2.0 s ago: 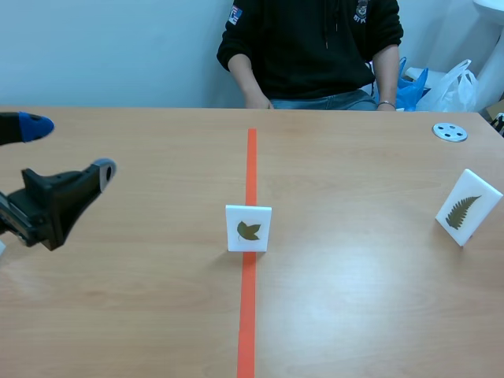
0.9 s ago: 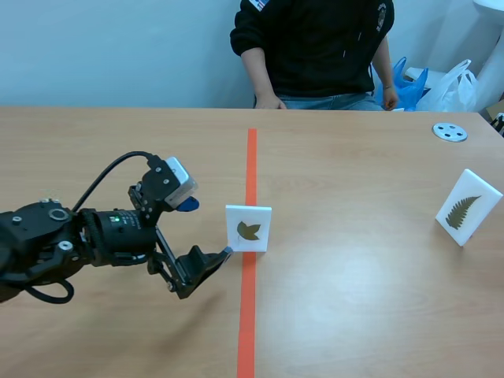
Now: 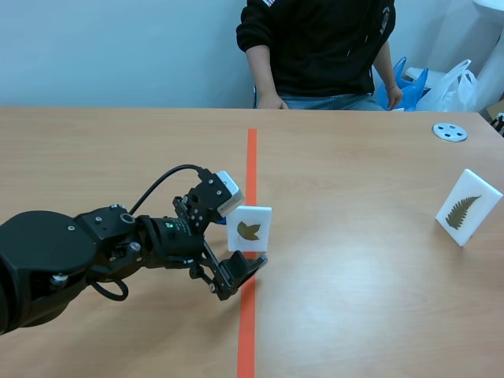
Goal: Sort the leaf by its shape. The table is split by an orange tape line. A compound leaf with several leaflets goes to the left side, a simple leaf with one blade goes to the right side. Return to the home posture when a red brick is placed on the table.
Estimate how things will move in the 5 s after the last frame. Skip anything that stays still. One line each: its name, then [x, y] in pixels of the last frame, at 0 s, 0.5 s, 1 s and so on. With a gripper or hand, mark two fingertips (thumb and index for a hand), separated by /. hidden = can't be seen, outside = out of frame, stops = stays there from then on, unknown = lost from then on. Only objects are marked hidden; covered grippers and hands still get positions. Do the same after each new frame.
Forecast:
white card with three-leaflet leaf: [248, 228] [250, 229] [248, 229] [224, 207] [123, 176] [40, 190] [27, 205] [35, 215] [39, 222] stops
white card with round long-stemmed leaf: hidden hidden hidden hidden hidden hidden hidden hidden [395, 98] [358, 104] [338, 102]
human hand on the left: [287, 109]/[277, 118] [288, 109]/[277, 118] [288, 109]/[277, 118] [288, 109]/[277, 118] [288, 109]/[277, 118] [288, 109]/[277, 118] [288, 109]/[277, 118] [289, 109]/[278, 118] [289, 109]/[279, 118] [317, 109]/[307, 114] [327, 106]/[322, 112]
human hand on the right: [389, 106]/[391, 111] [391, 109]/[398, 111] [389, 112]/[396, 115] [381, 115]/[388, 119] outside outside outside [395, 110]/[404, 111] [395, 99]/[403, 103] [362, 98]/[363, 106] [345, 97]/[340, 106]
robot's left gripper: [237, 223]/[262, 259] [250, 235]/[256, 244] [253, 237]/[255, 239] [236, 203]/[238, 204] [133, 182]/[135, 183] [34, 195]/[37, 195] [40, 210]/[43, 210] [26, 208]/[62, 216] [24, 198]/[77, 211] [39, 122]/[99, 159] outside/[105, 66]

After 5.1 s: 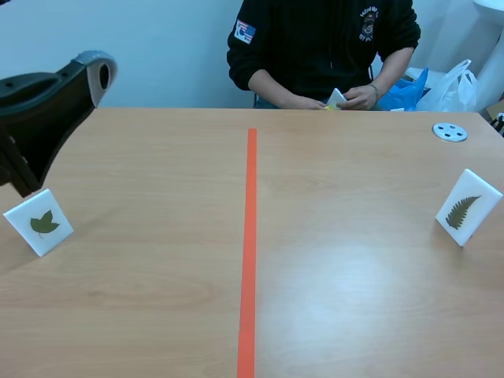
white card with round long-stemmed leaf: [336, 101] [280, 164] [246, 208] [246, 217] [246, 217] [246, 217] [246, 217] [246, 217] [246, 217] [246, 218] [248, 220]
red and green brick flower: hidden hidden hidden hidden hidden hidden hidden [387, 98] [366, 100] [344, 103] hidden
human hand on the left: [328, 105]/[324, 111] [289, 163]/[256, 171] [271, 201]/[212, 208] [279, 168]/[231, 174] [280, 111]/[268, 120] [282, 112]/[271, 121] [286, 113]/[275, 121] [281, 113]/[273, 123] [300, 110]/[292, 117] [322, 108]/[313, 113] [321, 110]/[313, 116]
human hand on the right: [344, 96]/[338, 106] outside outside outside outside outside outside [378, 80]/[383, 94] [361, 89]/[363, 101] [343, 100]/[342, 109] [341, 106]/[342, 111]
robot's left gripper: outside/[105, 65] outside/[104, 66] outside/[104, 70] [20, 16]/[107, 88] [101, 141]/[148, 189] [159, 181]/[189, 228] [232, 176]/[254, 224] [240, 199]/[256, 247] [246, 202]/[262, 250] [252, 215]/[256, 226] [255, 219]/[255, 219]

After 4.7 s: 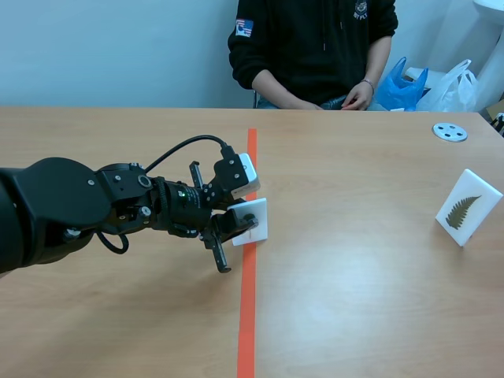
white card with round long-stemmed leaf: [248, 221] [248, 220] [176, 169] [110, 193] [89, 211] [94, 224] stops
red and green brick flower: hidden hidden hidden [348, 110] [347, 110] [349, 110] hidden hidden [344, 68] [287, 147] [247, 211]
human hand on the left: [324, 110]/[314, 116] [320, 110]/[313, 117] [320, 110]/[313, 117] [319, 110]/[313, 117] [318, 110]/[313, 117] [317, 110]/[313, 117] [326, 110]/[317, 118] [325, 111]/[317, 118] [336, 81]/[343, 84] [300, 154]/[278, 144] [271, 221]/[222, 211]
human hand on the right: [343, 106]/[343, 110] [339, 106]/[341, 111] [339, 106]/[341, 111] [341, 108]/[355, 112] [340, 108]/[354, 112] [342, 109]/[354, 112] [344, 110]/[354, 113] [342, 109]/[352, 113] [361, 108]/[373, 112] [370, 108]/[383, 112] [371, 109]/[384, 112]
robot's left gripper: [253, 217]/[255, 222] [255, 218]/[255, 219] [182, 166]/[183, 166] [118, 198]/[119, 199] [87, 203]/[90, 203] [70, 200]/[108, 212] [84, 149]/[128, 173] [13, 60]/[82, 103] [12, 29]/[92, 80] [8, 19]/[91, 69] [10, 21]/[93, 75]

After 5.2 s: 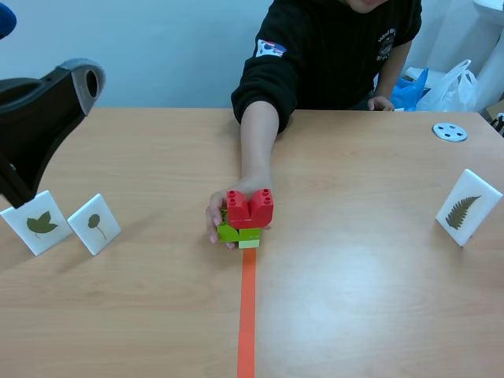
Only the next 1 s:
human hand on the left: [270, 228]/[218, 223] [281, 163]/[230, 169] [287, 113]/[261, 124]

